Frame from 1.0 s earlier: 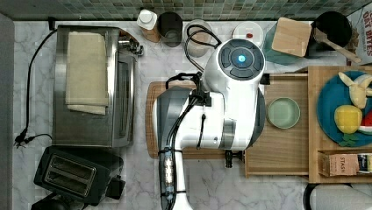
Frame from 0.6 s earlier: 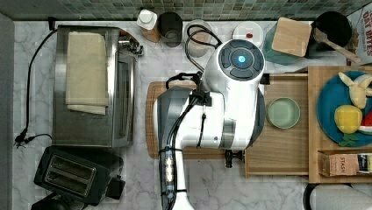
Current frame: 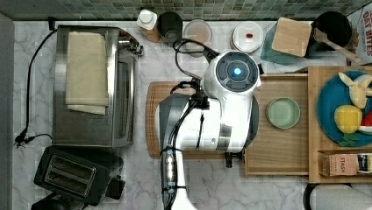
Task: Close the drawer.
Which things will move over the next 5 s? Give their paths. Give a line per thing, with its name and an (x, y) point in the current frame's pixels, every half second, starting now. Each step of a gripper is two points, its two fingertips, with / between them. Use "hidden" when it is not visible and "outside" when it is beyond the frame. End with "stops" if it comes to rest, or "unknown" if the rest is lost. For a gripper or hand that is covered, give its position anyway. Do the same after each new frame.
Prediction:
wooden drawer with black handle: (274, 124) (274, 124) (274, 124) (274, 124) (274, 124) (274, 124) (278, 124) (305, 124) (334, 124) stops
gripper: (212, 97)/(207, 94) (207, 106)/(202, 105) (195, 115)/(190, 115) (194, 112)/(190, 113) (200, 117)/(195, 118) (211, 119)/(207, 119) (228, 121)/(223, 121) (251, 121)/(246, 121) (282, 119)/(278, 119) (287, 118)/(282, 119) (287, 118)/(283, 119)

